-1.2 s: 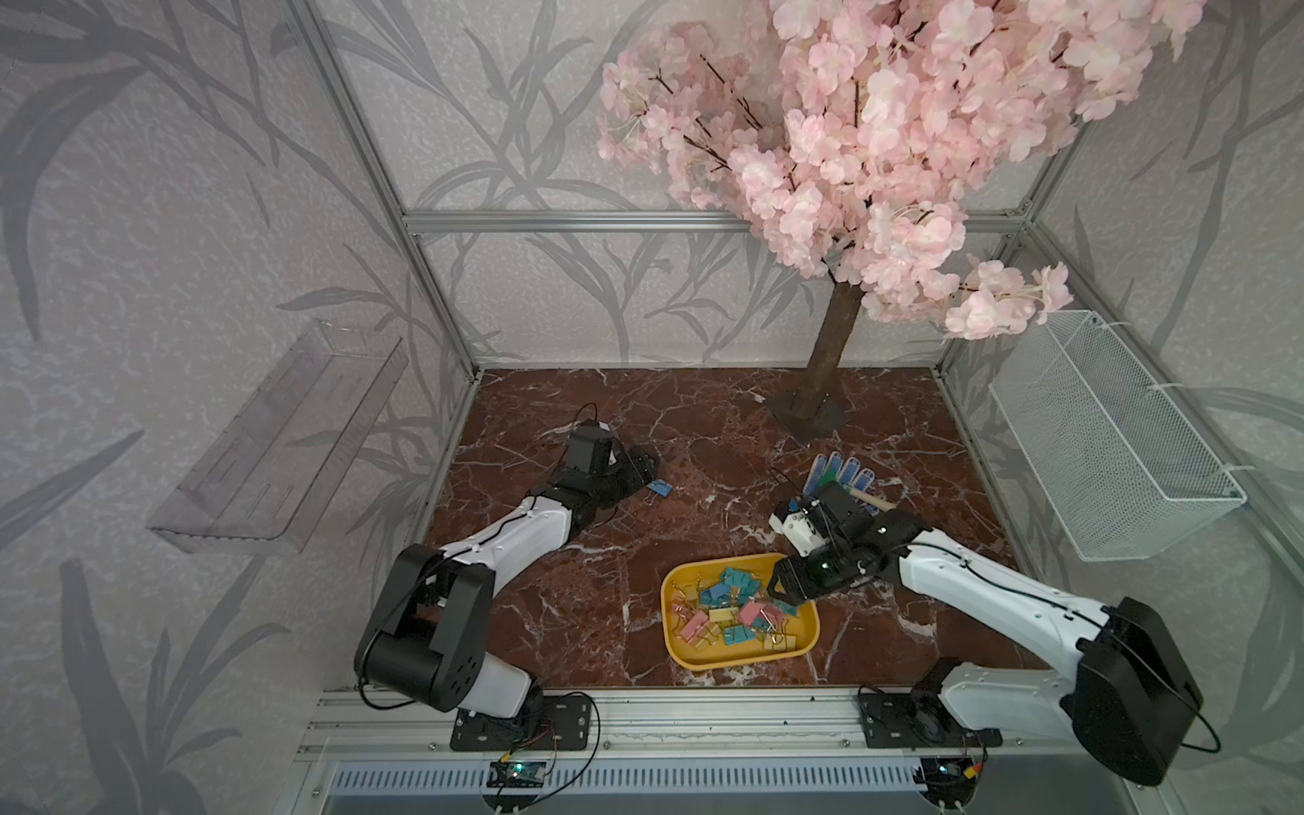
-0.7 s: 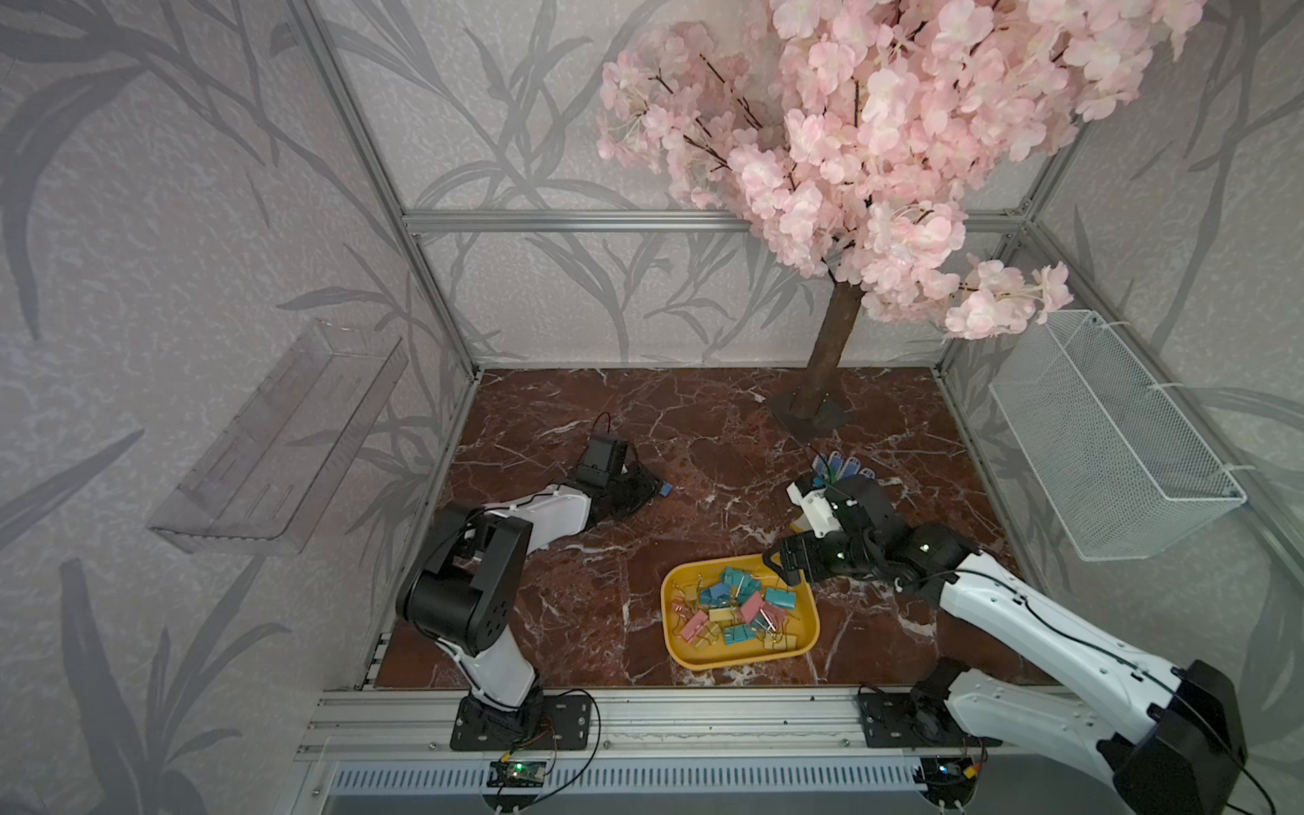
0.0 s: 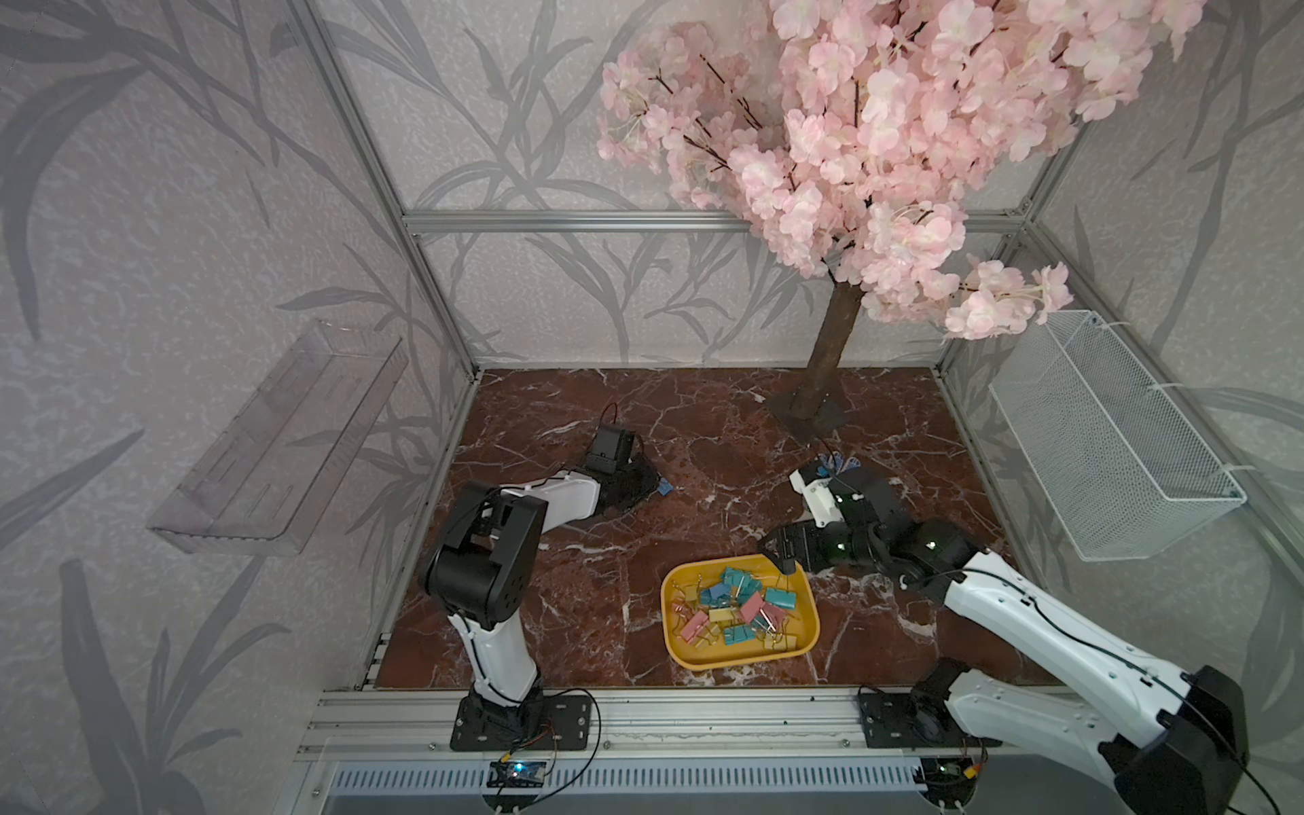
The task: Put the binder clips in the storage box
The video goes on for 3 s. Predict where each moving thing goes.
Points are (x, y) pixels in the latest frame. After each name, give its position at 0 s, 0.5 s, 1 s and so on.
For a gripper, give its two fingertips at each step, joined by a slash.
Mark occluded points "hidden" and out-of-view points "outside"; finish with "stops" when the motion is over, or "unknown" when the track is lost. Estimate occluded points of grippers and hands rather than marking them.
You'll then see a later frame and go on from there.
blue binder clip: (660, 487) (713, 479) hidden hidden (764, 583) stops
robot's left gripper: (654, 482)/(659, 478) (675, 468)/(676, 467) (784, 564)/(785, 565) (764, 569)/(779, 593) (615, 446)/(675, 456) (493, 505)/(550, 488) (503, 482)/(555, 470)
robot's right gripper: (758, 546)/(800, 537) (795, 500)/(836, 510) (830, 498)/(854, 533) (834, 497)/(858, 528) (864, 486)/(910, 507) (870, 477)/(922, 488) (868, 471)/(920, 480)

